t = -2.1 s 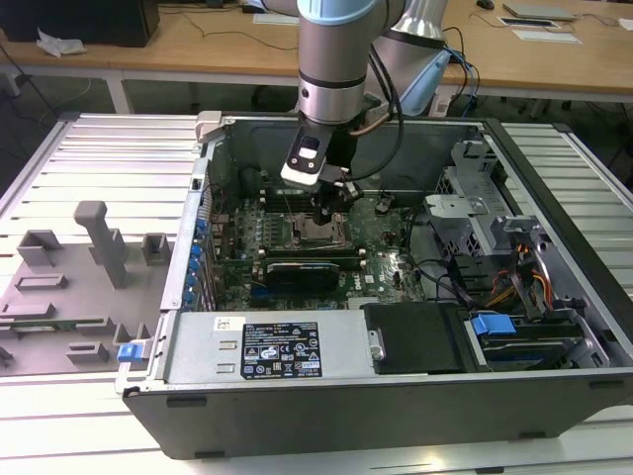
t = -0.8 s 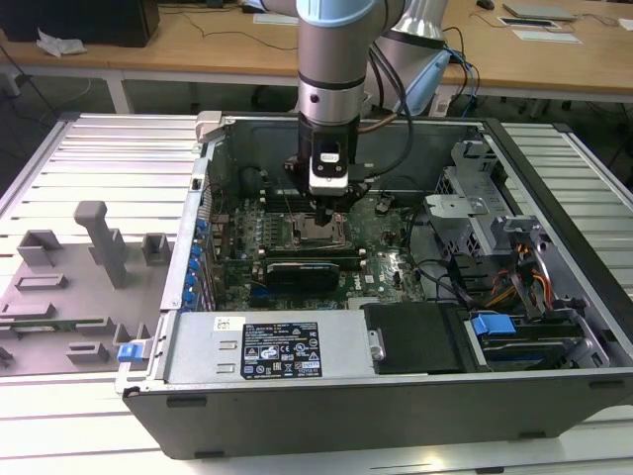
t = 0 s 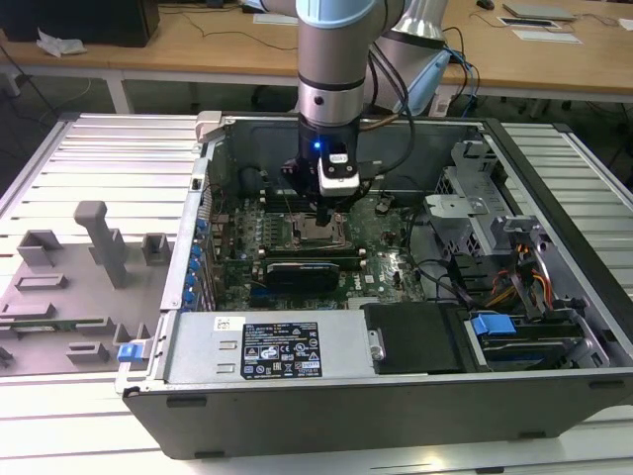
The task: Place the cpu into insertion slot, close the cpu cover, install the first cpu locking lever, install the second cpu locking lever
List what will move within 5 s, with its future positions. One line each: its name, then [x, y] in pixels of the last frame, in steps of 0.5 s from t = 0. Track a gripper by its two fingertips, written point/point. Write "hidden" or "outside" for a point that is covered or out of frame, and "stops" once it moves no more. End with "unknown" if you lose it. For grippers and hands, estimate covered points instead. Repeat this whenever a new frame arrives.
gripper: [323, 223]/[323, 223] [324, 223]/[323, 223] [324, 223]/[323, 223] [323, 223]/[323, 223] [319, 224]/[319, 224] [312, 225]/[311, 225] [306, 226]/[306, 226] [303, 229]/[302, 229] stops

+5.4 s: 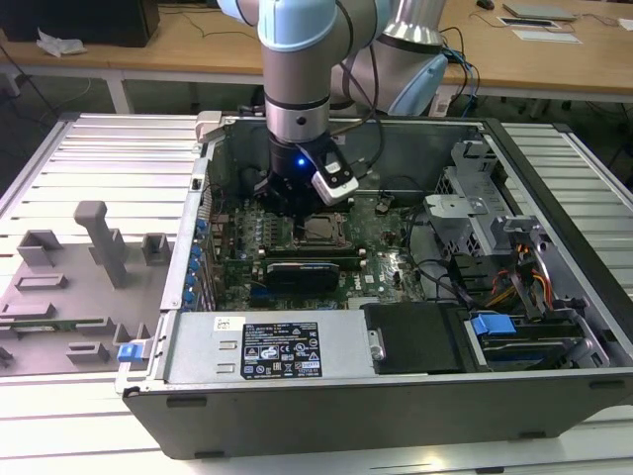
metal cpu cover: [298, 228] [300, 228] [311, 229] [316, 230] stops
gripper: [300, 231]/[299, 231] [300, 227]/[300, 227] [309, 226]/[308, 226] [314, 224]/[314, 224] [315, 218]/[315, 218] [317, 216]/[317, 216] [321, 214]/[320, 214] stops

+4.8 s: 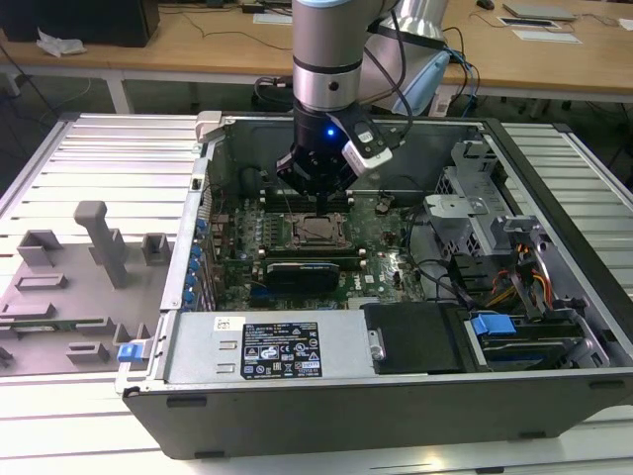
gripper: [321, 211]/[321, 211] [321, 207]/[321, 207] [320, 207]/[320, 207] [310, 207]/[310, 207] [306, 207]/[306, 207] [299, 207]/[298, 207] [290, 207]/[289, 207] [280, 207]/[280, 207] [275, 201]/[275, 201] [272, 191]/[271, 191] [271, 185]/[271, 185]

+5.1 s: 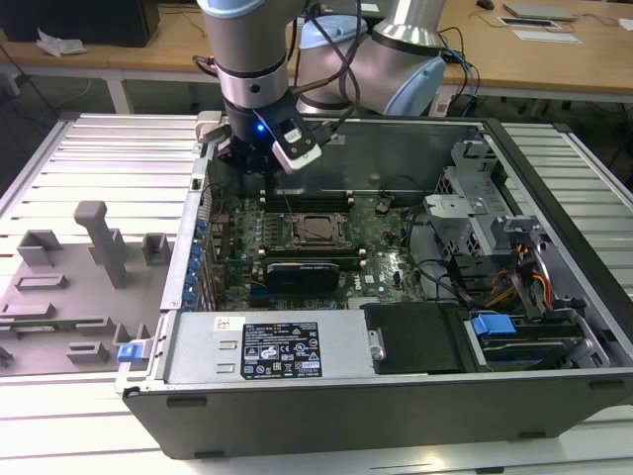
thin metal cpu locking lever: [286, 200] [296, 202] [306, 204] [313, 206] stops
gripper: [271, 185]/[271, 185] [280, 185]/[279, 185] [294, 185]/[294, 185] [305, 185]/[304, 185] [309, 186]/[308, 186] [314, 186]/[313, 186] [315, 187]/[315, 187] [317, 189]/[317, 189] [319, 192]/[318, 192] stops

